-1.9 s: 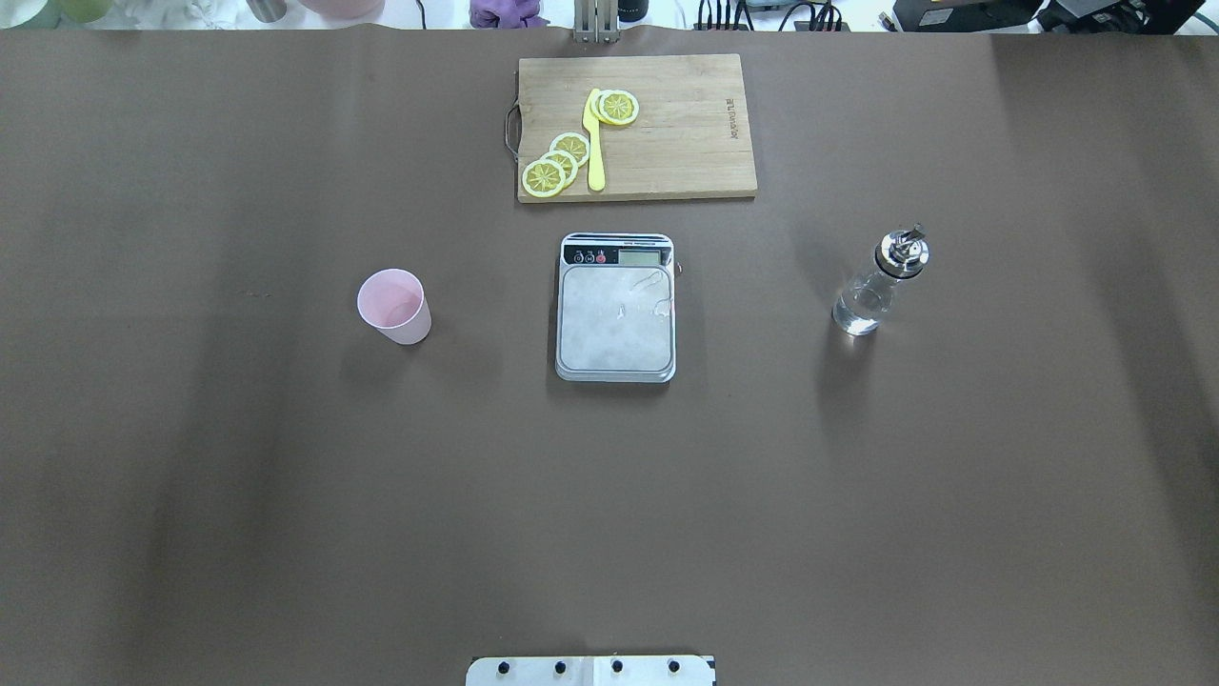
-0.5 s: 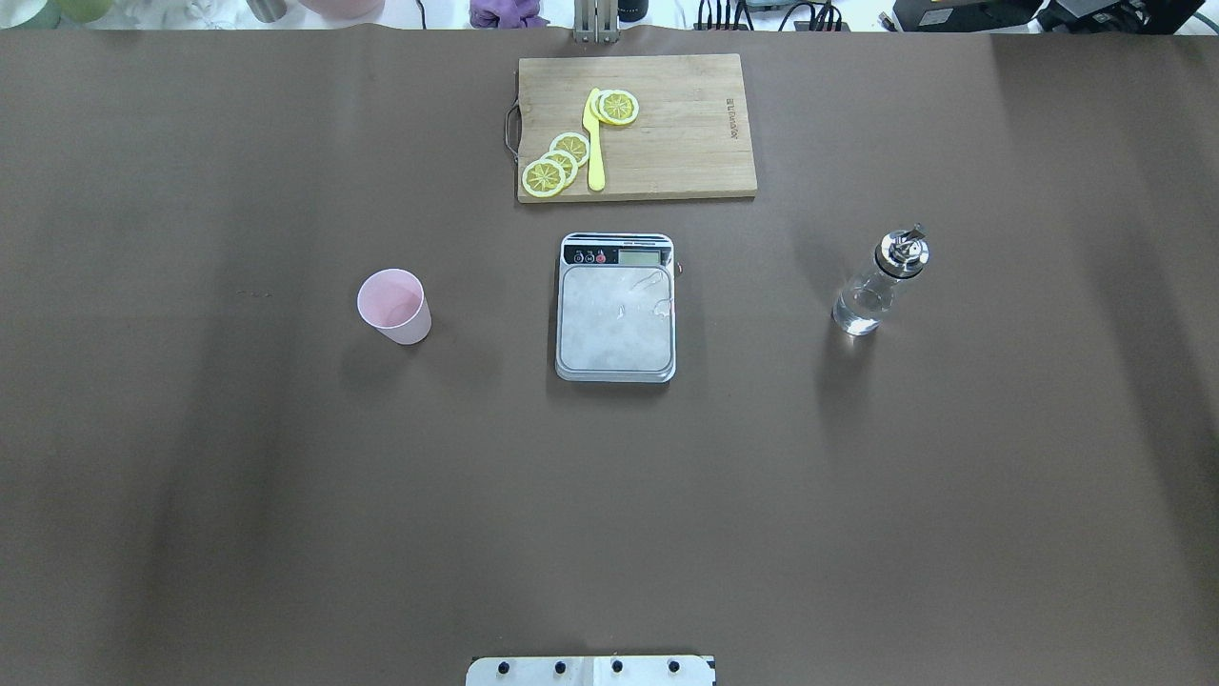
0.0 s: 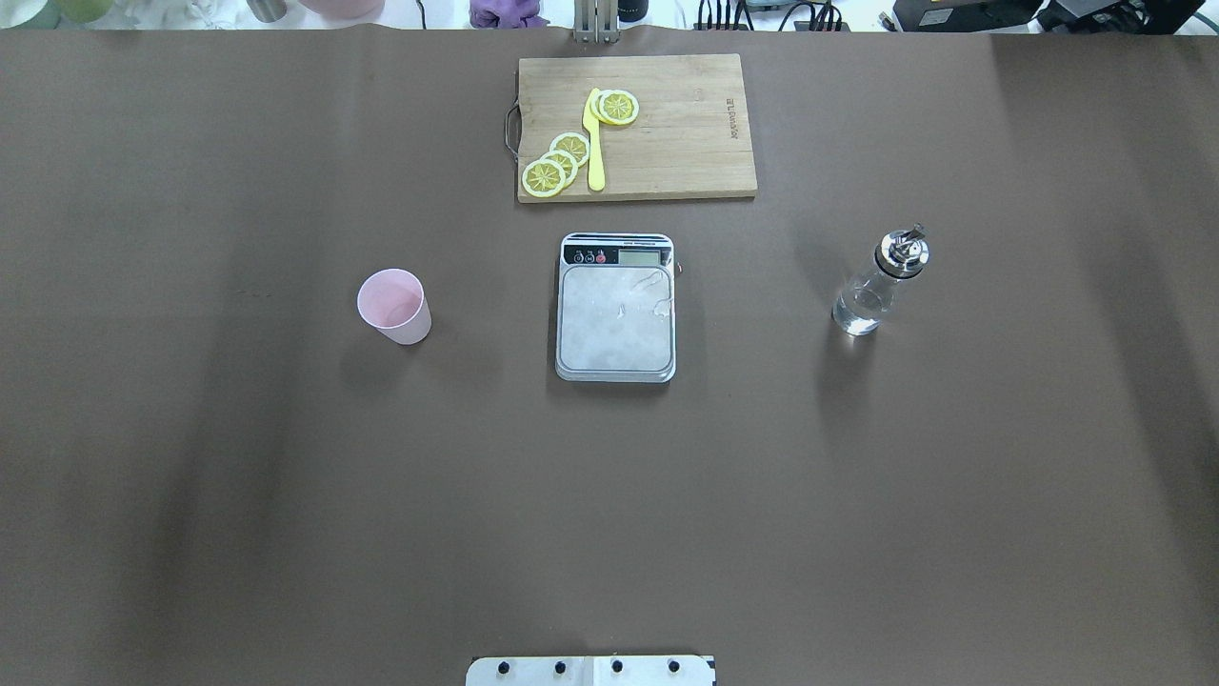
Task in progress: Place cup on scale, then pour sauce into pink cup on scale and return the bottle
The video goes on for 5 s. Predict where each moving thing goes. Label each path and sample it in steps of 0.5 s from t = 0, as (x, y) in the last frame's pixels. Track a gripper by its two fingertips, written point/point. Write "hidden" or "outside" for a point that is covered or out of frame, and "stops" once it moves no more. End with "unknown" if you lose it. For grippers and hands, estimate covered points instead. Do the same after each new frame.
robot's left gripper: outside outside outside outside outside outside outside outside/(1, 184) outside/(58, 205) (101, 241)/(173, 223) (231, 261)/(301, 250)

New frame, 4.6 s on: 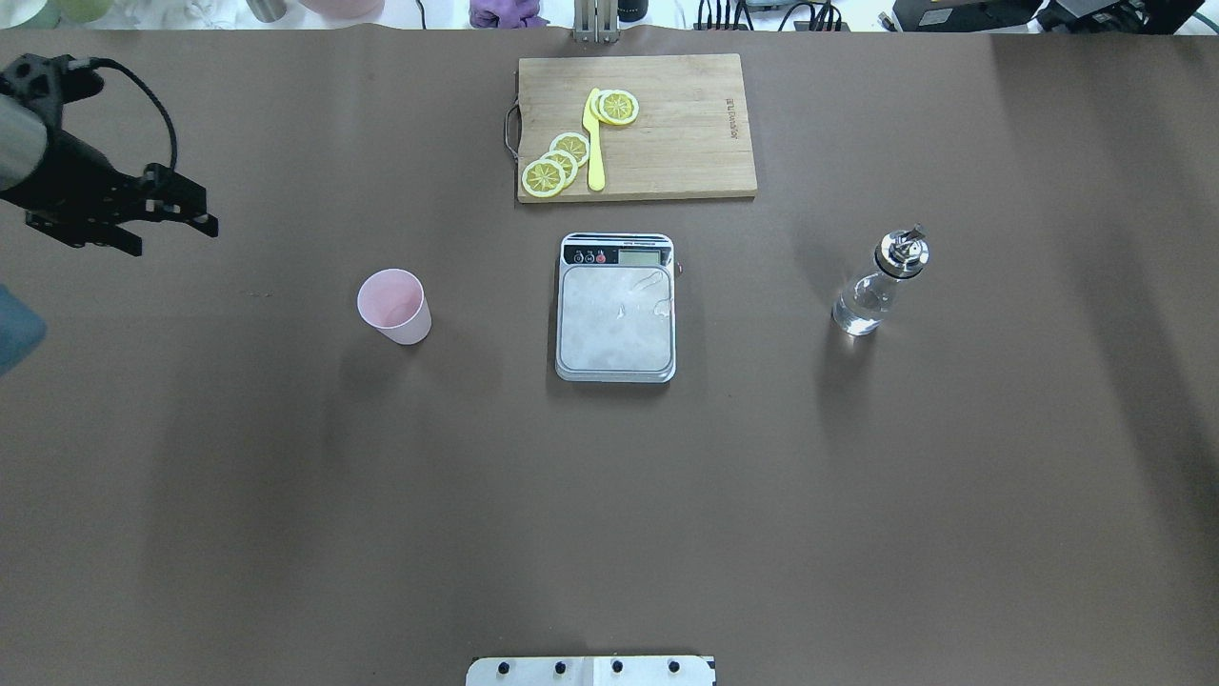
pink plastic cup: (394, 307) (394, 307) (394, 307) (394, 307) (394, 307) (394, 307) (394, 307) (396, 302) (404, 270) (494, 265) (594, 265)
robot's left gripper: (141, 245)/(213, 229) (248, 270)/(318, 261) (286, 294)/(355, 289) (307, 291)/(375, 285) (321, 293)/(379, 287) (339, 297)/(388, 293) (354, 311)/(391, 307) (367, 307)/(370, 307) (371, 276)/(373, 276) (458, 273)/(460, 272) (565, 280)/(567, 278)

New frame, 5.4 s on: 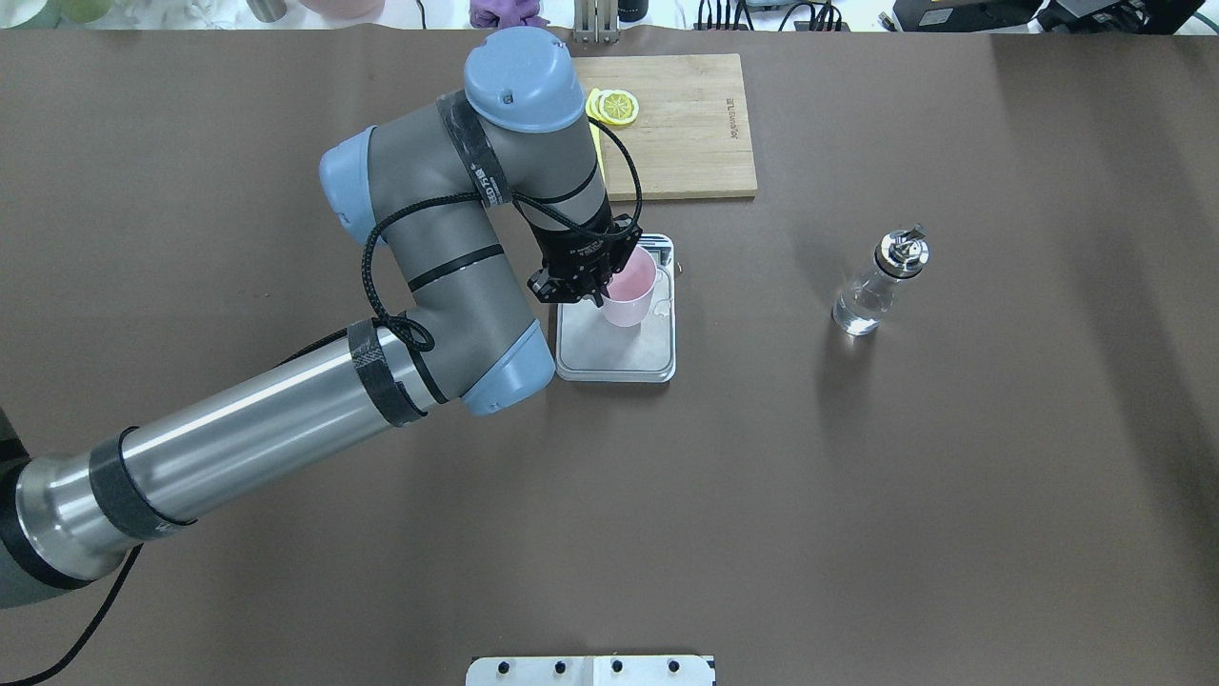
robot's left gripper: (594, 298)/(596, 296) (587, 310)/(589, 309) (567, 305)/(613, 279) (483, 282)/(553, 244) (406, 261)/(477, 224) (348, 254)/(422, 222) (255, 241)/(332, 217) (184, 208)/(264, 185) (165, 214)/(245, 191) stops
robot's right gripper: outside outside outside outside (1148, 174)/outside (1017, 237)/(1105, 211) (1006, 315)/(1085, 283) (940, 348)/(1013, 318) (906, 363)/(976, 341) (876, 357)/(942, 333) (865, 333)/(932, 307)

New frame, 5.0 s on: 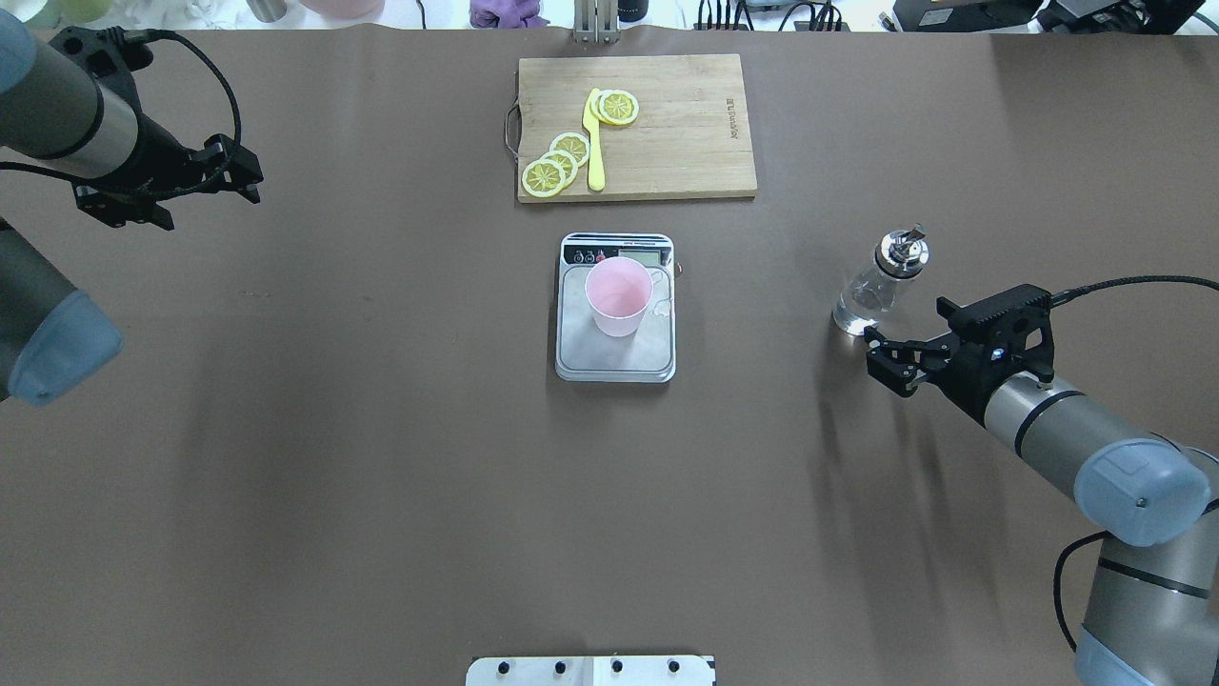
glass bottle with metal spout: (878, 284) (878, 284) (878, 284) (878, 284) (876, 282) (868, 269) (859, 219) (831, 180) (793, 208) (783, 232) (784, 232)
robot's right gripper: (866, 331)/(933, 305) (854, 310)/(921, 286) (852, 291)/(919, 266) (843, 288)/(904, 265) (837, 281)/(892, 261) (834, 262)/(878, 244) (829, 216)/(873, 193) (799, 179)/(844, 148) (775, 213)/(815, 172) (763, 244)/(781, 199) (776, 241)/(776, 197)

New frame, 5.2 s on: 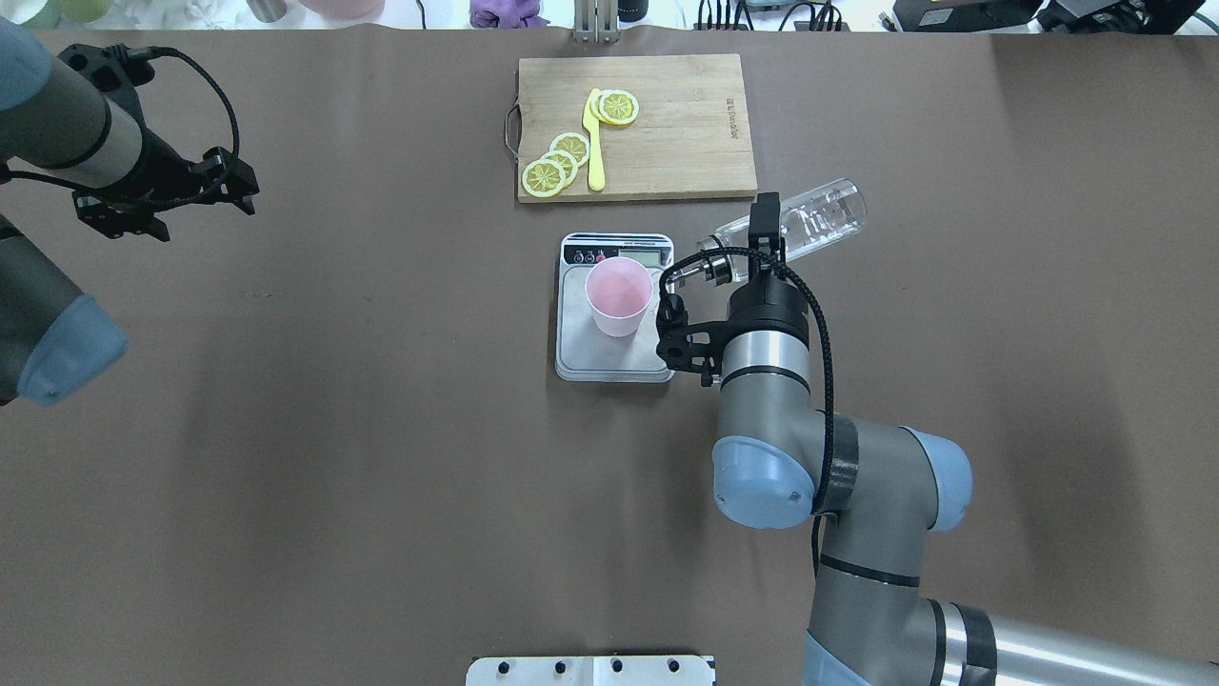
glass bottle with metal spout: (785, 229) (759, 226) (750, 230) (728, 244) (749, 234) (809, 216) (864, 203) (871, 216) (866, 229) (861, 239) (856, 249)
robot's left gripper: (166, 230)/(245, 207) (164, 233)/(243, 210) (164, 233)/(242, 210) (165, 232)/(243, 210) (136, 219)/(217, 200) (14, 203)/(102, 203) (0, 199)/(89, 202) stops
robot's right gripper: (769, 240)/(766, 197) (746, 234)/(739, 191) (734, 237)/(736, 194) (707, 247)/(732, 207) (728, 232)/(769, 197) (784, 206)/(836, 179) (829, 200)/(882, 188) (836, 213)/(886, 206) (831, 222)/(878, 216) (827, 230)/(873, 223) (822, 237)/(872, 230)

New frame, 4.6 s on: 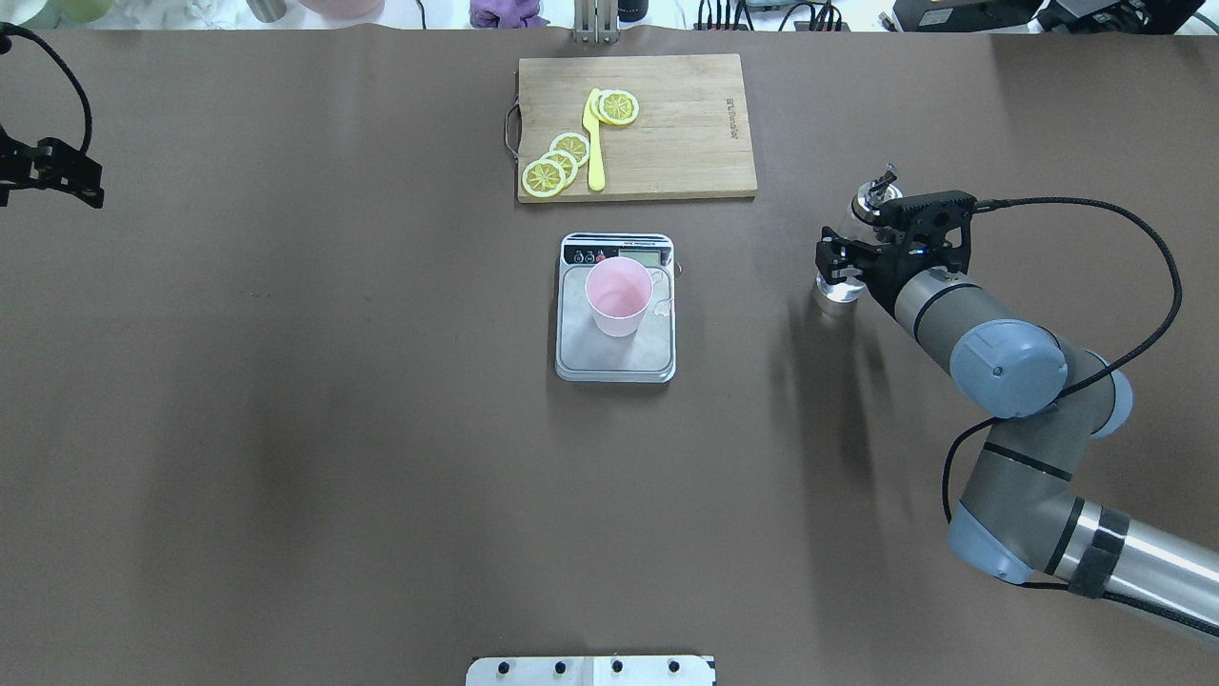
robot's left gripper: (5, 196)/(93, 198) (6, 195)/(94, 198) (6, 195)/(94, 198) (4, 196)/(92, 199) (3, 197)/(91, 199) (0, 196)/(89, 199) outside/(2, 171) outside outside outside outside
robot's right gripper: (825, 233)/(871, 226) (818, 240)/(881, 230) (825, 262)/(893, 251) (884, 301)/(956, 284) (992, 270)/(1062, 246) (1164, 215)/outside outside outside outside outside outside

